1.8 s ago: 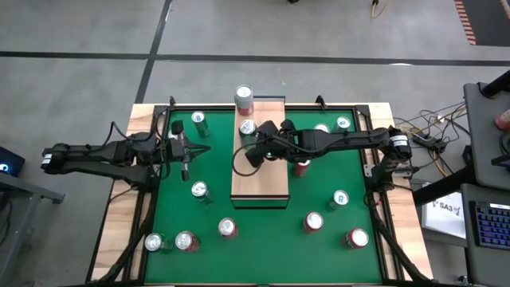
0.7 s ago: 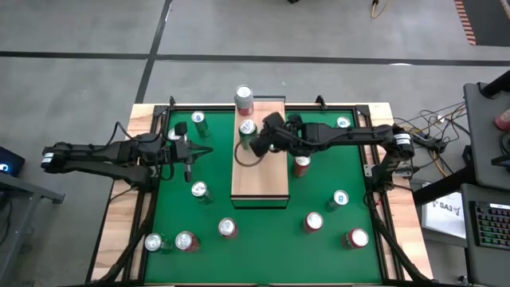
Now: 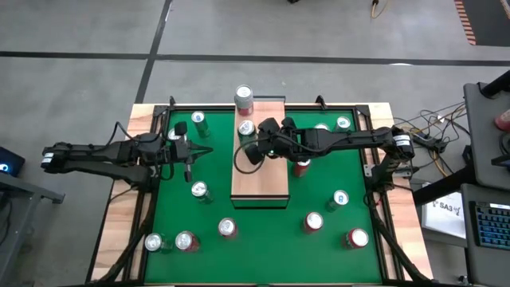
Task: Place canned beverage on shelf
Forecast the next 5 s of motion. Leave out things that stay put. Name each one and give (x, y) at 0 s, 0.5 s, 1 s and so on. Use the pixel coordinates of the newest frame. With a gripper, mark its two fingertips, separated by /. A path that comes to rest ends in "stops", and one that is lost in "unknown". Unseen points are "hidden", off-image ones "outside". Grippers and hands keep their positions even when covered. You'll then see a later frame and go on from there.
green beverage can: (247, 136) (247, 136) (247, 136) (246, 134) (245, 133) (245, 132) (245, 129) (245, 127) (245, 126) (245, 124) (245, 121)
robot's right gripper: (258, 134)/(258, 134) (259, 128)/(259, 128) (252, 144)/(252, 144) (251, 140)/(251, 140) (248, 138)/(248, 138) (243, 133)/(243, 133) stops

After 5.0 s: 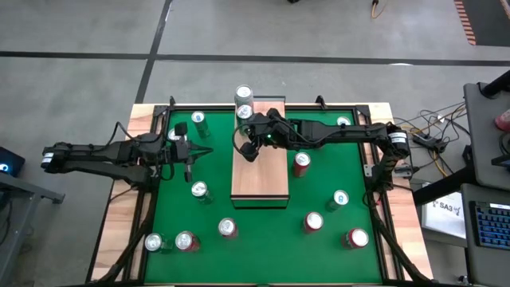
robot's right gripper: (245, 130)/(245, 130) (246, 125)/(246, 125) (247, 126)/(247, 126) (251, 128)/(251, 128) (248, 128)/(248, 128) (246, 125)/(246, 125) (246, 123)/(246, 123) (245, 130)/(245, 130) (259, 129)/(259, 129) (256, 118)/(256, 118) (254, 119)/(254, 119)

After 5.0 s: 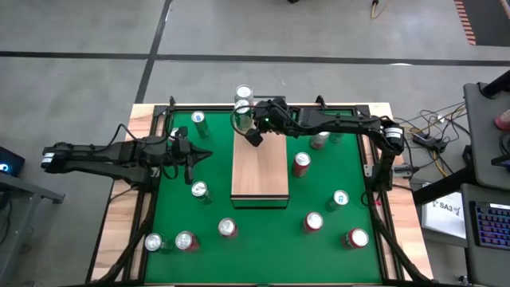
robot's left gripper: (212, 153)/(212, 153) (220, 149)/(220, 149) (225, 125)/(225, 125) (231, 116)/(231, 116) (233, 114)/(233, 114) (234, 113)/(234, 113) (234, 114)/(234, 114) (230, 117)/(230, 117) (219, 143)/(219, 143) (220, 167)/(220, 167) (220, 167)/(220, 167)
robot's right gripper: (254, 119)/(254, 119) (254, 122)/(254, 122) (254, 124)/(254, 124) (254, 124)/(254, 124) (254, 124)/(254, 124) (254, 124)/(254, 124) (254, 124)/(254, 124) (255, 125)/(255, 125) (262, 138)/(262, 138) (271, 169)/(271, 169) (305, 179)/(305, 179)

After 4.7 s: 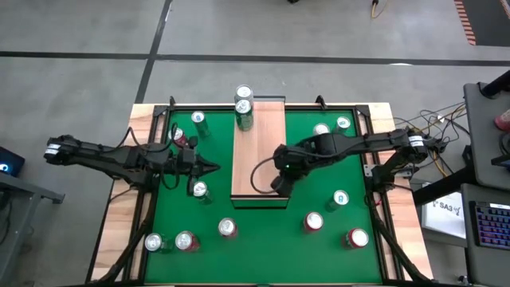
robot's left gripper: (220, 167)/(220, 167) (220, 165)/(220, 165) (219, 162)/(219, 162) (206, 153)/(206, 153) stops
robot's right gripper: (282, 178)/(282, 178) (309, 164)/(309, 164) (314, 137)/(314, 137) (317, 132)/(317, 132) (320, 131)/(320, 131) (317, 125)/(329, 122) (313, 128)/(330, 123) (311, 128)/(328, 123) (312, 136)/(328, 131) (309, 138)/(322, 134) (307, 134)/(320, 130)

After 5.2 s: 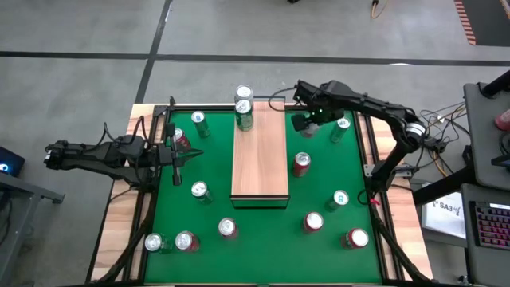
red and silver can: (312, 125) (298, 114) (284, 126) (277, 142) (278, 148) (275, 149) (273, 150) (273, 150) hidden hidden (274, 147)
robot's right gripper: (305, 127)/(319, 123) (298, 107)/(312, 102) (285, 129)/(297, 122) (276, 146)/(287, 137) (278, 152)/(289, 142) (273, 156)/(285, 146) (268, 156)/(282, 144) (263, 146)/(276, 133) (256, 158)/(267, 144) (280, 165)/(284, 160) (281, 152)/(281, 152)

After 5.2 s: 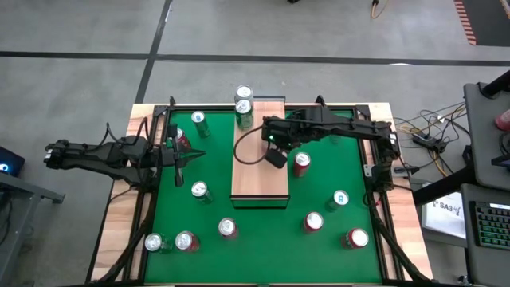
red and silver can: (274, 147) (276, 146) (272, 140) (272, 134) (271, 130) (270, 125) (269, 119) (266, 116) (264, 112) (263, 108) (263, 105)
robot's right gripper: (281, 143)/(281, 143) (279, 149)/(279, 149) (270, 142)/(270, 142) (268, 138)/(268, 138) (267, 128)/(267, 128) (273, 130)/(273, 130) (271, 121)/(271, 121) (268, 121)/(268, 121) (267, 116)/(267, 116) (265, 110)/(265, 110) (265, 107)/(265, 107)

